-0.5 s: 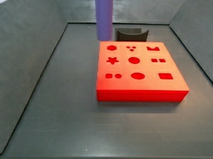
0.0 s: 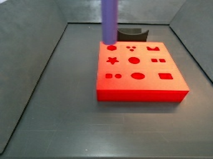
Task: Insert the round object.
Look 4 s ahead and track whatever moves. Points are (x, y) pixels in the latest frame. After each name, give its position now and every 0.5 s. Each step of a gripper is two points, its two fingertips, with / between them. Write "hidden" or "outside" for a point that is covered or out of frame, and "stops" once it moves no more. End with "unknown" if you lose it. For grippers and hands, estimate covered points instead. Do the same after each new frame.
purple cylinder peg: (110, 16) (122, 18) (134, 20) (144, 22) (141, 26) (139, 31) (138, 33) (139, 35) (140, 38)
robot gripper: outside outside outside outside outside outside (133, 22)/(148, 22) (134, 24)/(149, 23) (135, 27)/(150, 27)

